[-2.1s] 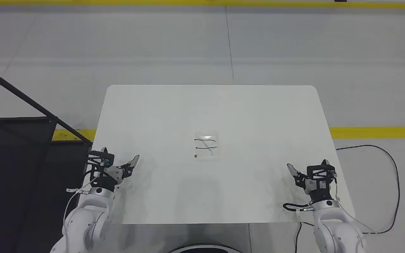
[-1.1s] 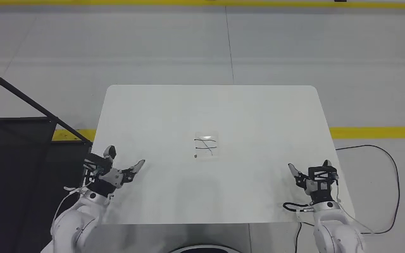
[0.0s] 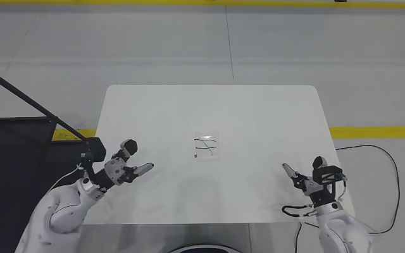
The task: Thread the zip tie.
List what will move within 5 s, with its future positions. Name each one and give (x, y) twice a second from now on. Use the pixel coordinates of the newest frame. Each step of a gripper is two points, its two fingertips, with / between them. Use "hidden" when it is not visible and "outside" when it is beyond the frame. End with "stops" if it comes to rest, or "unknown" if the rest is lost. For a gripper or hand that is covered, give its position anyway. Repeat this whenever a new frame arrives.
robot's left gripper: (131, 140)/(151, 167) (141, 134)/(157, 159) (151, 135)/(165, 166) (162, 135)/(173, 155) (164, 137)/(180, 146) (169, 141)/(185, 141) (173, 143)/(189, 134) (174, 145)/(190, 134) (183, 139)/(195, 129) (187, 139)/(197, 132) (189, 140)/(197, 134)
robot's right gripper: (280, 166)/(318, 159) (277, 166)/(313, 157) (276, 166)/(311, 157) stops

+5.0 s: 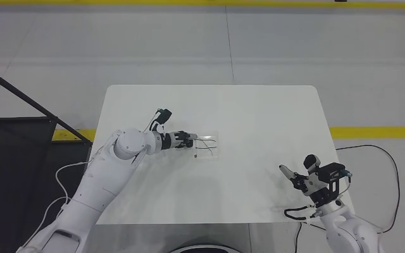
black zip tie: (205, 140) (205, 140) (205, 140) (206, 140) (204, 140) (203, 142) (205, 147) (207, 152) (207, 161) (207, 169) (209, 174)
robot's left gripper: (189, 140)/(197, 134) (190, 140)/(197, 136) (191, 139)/(197, 136) (193, 139)/(196, 137) (194, 138)/(195, 138) (195, 139)/(195, 139) (195, 147)/(195, 147) (194, 148)/(195, 148) (200, 150)/(200, 150) (193, 162)/(193, 162) (198, 167)/(198, 167)
robot's right gripper: (277, 168)/(308, 157) (277, 168)/(308, 157) (277, 168)/(308, 157) (277, 168)/(308, 157) (277, 168)/(308, 157) (277, 168)/(308, 157) (263, 175)/(293, 155) (260, 176)/(289, 155) (229, 197)/(246, 160) (224, 199)/(240, 161) (216, 191)/(222, 165)

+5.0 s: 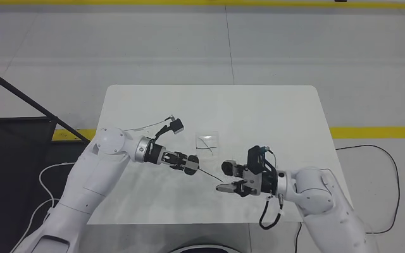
black zip tie: (209, 174) (210, 175) (208, 173) (210, 169) (212, 165) (214, 161) (215, 160) (217, 156) (217, 154) stops
robot's left gripper: (198, 167)/(198, 167) (198, 166)/(198, 166) (197, 166)/(198, 166) (198, 166)/(198, 166) (195, 158)/(191, 156) (200, 151)/(188, 151) (206, 150)/(196, 153) (216, 144)/(207, 155) (216, 144)/(211, 151) stops
robot's right gripper: (216, 191)/(222, 165) (214, 186)/(216, 175) (212, 183)/(214, 175) (213, 179)/(213, 179) (215, 174)/(215, 174) (216, 170)/(216, 170) (216, 168)/(216, 167) (217, 163)/(217, 163) stops

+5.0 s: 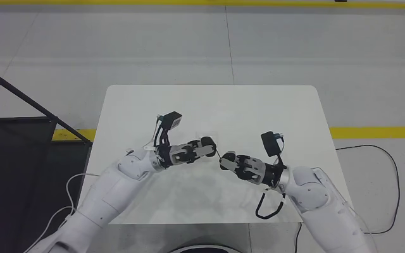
black zip tie: (217, 152) (216, 151) (216, 149) (216, 149) (216, 148) (216, 148) (215, 148) (215, 147) (200, 139) (180, 139) (174, 139)
robot's left gripper: (215, 143)/(211, 149) (217, 142)/(214, 147) (216, 144)/(216, 146) (217, 144)/(216, 146) (217, 144)/(216, 147) (217, 143)/(215, 147) (217, 144)/(216, 146) (217, 145)/(217, 146) (208, 136)/(208, 136) (171, 129)/(171, 129) (176, 134)/(176, 134)
robot's right gripper: (218, 160)/(218, 160) (217, 160)/(217, 160) (218, 159)/(218, 158) (218, 158)/(218, 158) (218, 158)/(218, 158) (217, 159)/(217, 159) (217, 159)/(217, 159) (217, 159)/(217, 159) (221, 170)/(223, 150) (211, 171)/(231, 144) (204, 169)/(230, 144)

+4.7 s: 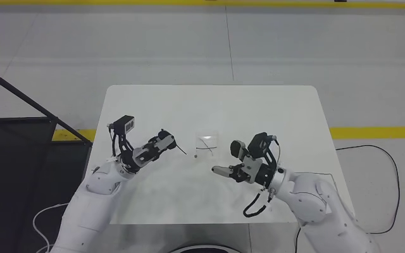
black zip tie: (174, 142) (175, 137) (169, 132) (163, 127) (157, 128) stops
robot's left gripper: (172, 135)/(172, 135) (173, 130)/(173, 131) (161, 121)/(161, 121) (161, 120)/(161, 120) (154, 121)/(154, 121) stops
robot's right gripper: (211, 171)/(231, 144) (197, 163)/(228, 140) (183, 152)/(215, 132) (184, 152)/(216, 132) (181, 148)/(204, 132) (188, 147)/(203, 137) (189, 149)/(202, 139) (192, 147)/(199, 142) (194, 144)/(197, 142) (191, 148)/(202, 140) (191, 148)/(202, 140)

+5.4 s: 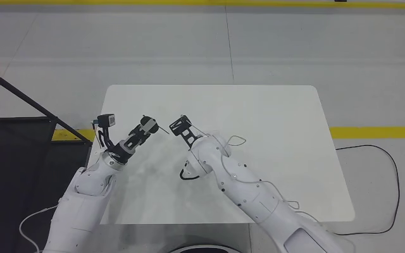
black zip tie: (156, 125) (156, 124) (157, 124) (159, 125) (160, 124) (160, 124) (161, 125) (170, 128) (176, 131) (179, 131) (189, 137)
black zip tie: hidden hidden hidden hidden (211, 144) (216, 142) (216, 141) (213, 143) (211, 153) (210, 154) (206, 162)
clear plastic box: (208, 144) (208, 143) (209, 142) (211, 140) (215, 140) (221, 140) stops
robot's left gripper: (153, 118)/(153, 118) (154, 117)/(154, 117) (154, 117)/(154, 117) (155, 118)/(155, 118) (158, 118)/(158, 118) (158, 117)/(158, 117) (156, 117)/(156, 117) (168, 121)/(168, 121) (176, 125)/(176, 125) (179, 125)/(179, 125) (195, 137)/(195, 138)
robot's right gripper: (194, 145)/(199, 141) (196, 145)/(196, 144) (196, 145)/(197, 145) (197, 142)/(198, 142) (201, 139)/(203, 138) (209, 137)/(210, 137) (207, 136)/(207, 136) (209, 137)/(209, 137) (208, 156)/(208, 156) (206, 156)/(206, 155) (205, 170)/(205, 170)

